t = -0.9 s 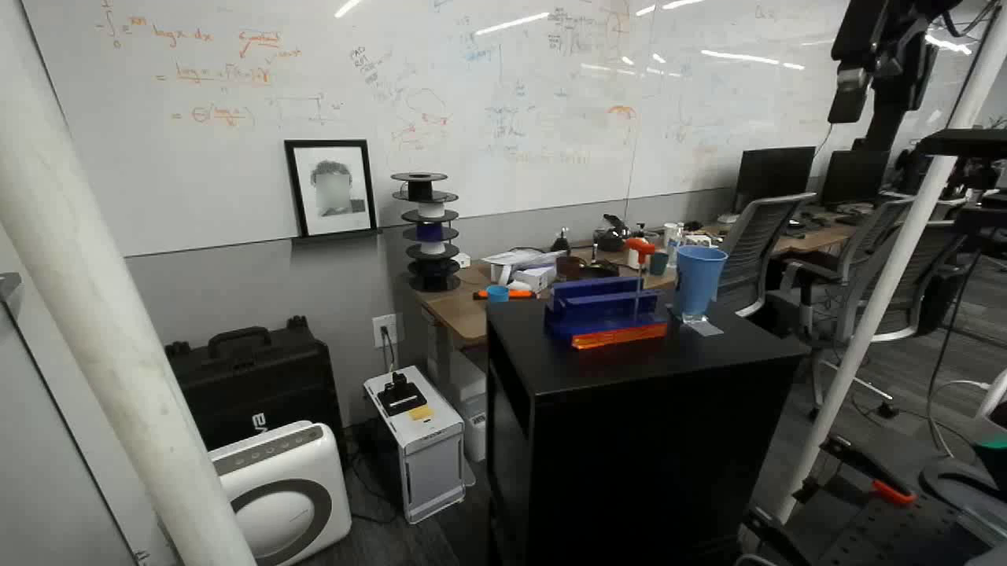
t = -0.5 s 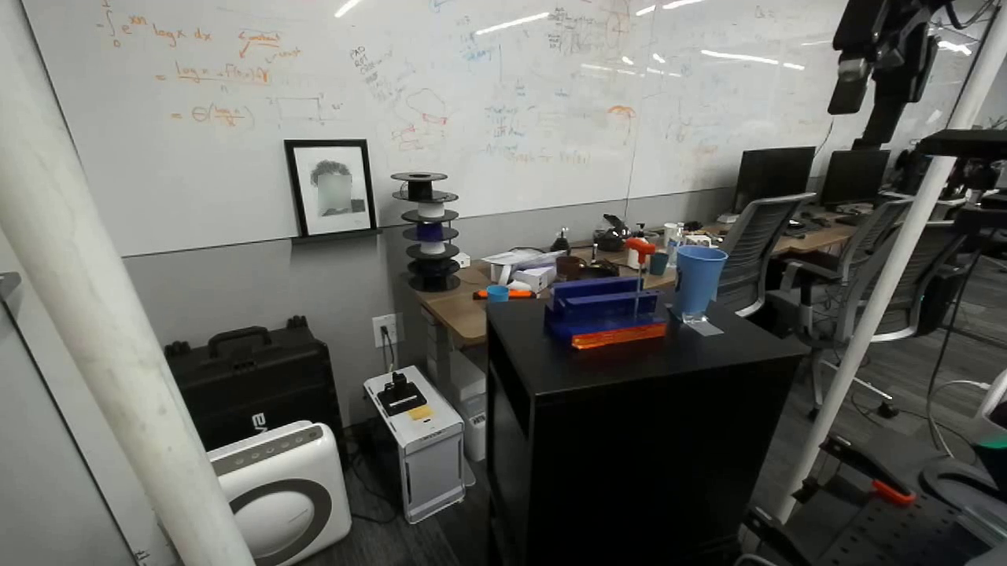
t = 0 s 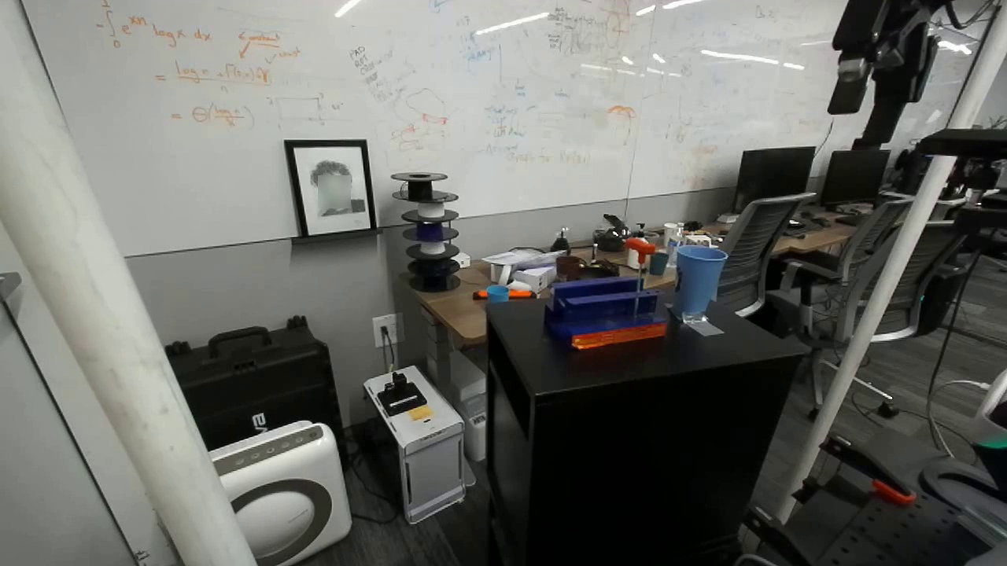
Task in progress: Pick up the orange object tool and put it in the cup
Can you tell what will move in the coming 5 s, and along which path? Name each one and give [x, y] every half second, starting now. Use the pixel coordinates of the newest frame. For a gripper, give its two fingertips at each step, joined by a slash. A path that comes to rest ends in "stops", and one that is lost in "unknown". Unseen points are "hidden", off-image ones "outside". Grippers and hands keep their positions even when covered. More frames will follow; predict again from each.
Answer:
gripper: [871, 143]/[840, 116] [863, 145]/[830, 119] [779, 146]/[736, 125] [722, 199]/[677, 189] [683, 224]/[639, 219] [653, 244]/[611, 243] [662, 269]/[644, 271] [675, 259]/[670, 260] [674, 231]/[668, 233] [686, 206]/[664, 212] [683, 216]/[656, 227]

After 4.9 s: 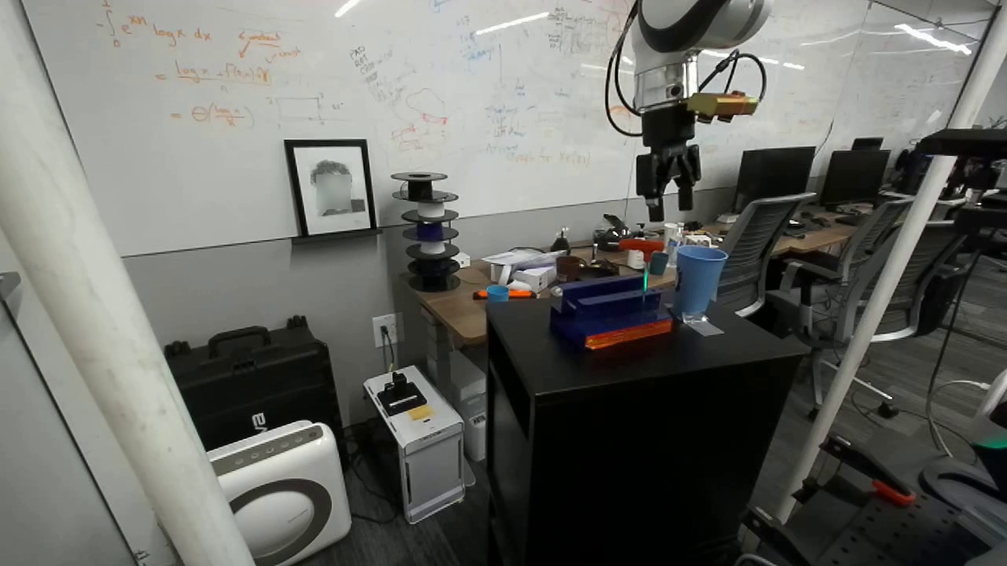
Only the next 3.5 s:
orange T-handle hex key: [645, 264] [645, 264] [647, 264] [647, 263] [666, 230] [686, 194] [707, 159] [709, 205]
gripper: [684, 212]/[657, 222] [674, 236]/[650, 247] [661, 253]/[649, 261] [653, 259]/[649, 262] [650, 235]/[646, 238] [664, 175]/[659, 178] [718, 158]/[711, 160] [721, 205]/[714, 206]

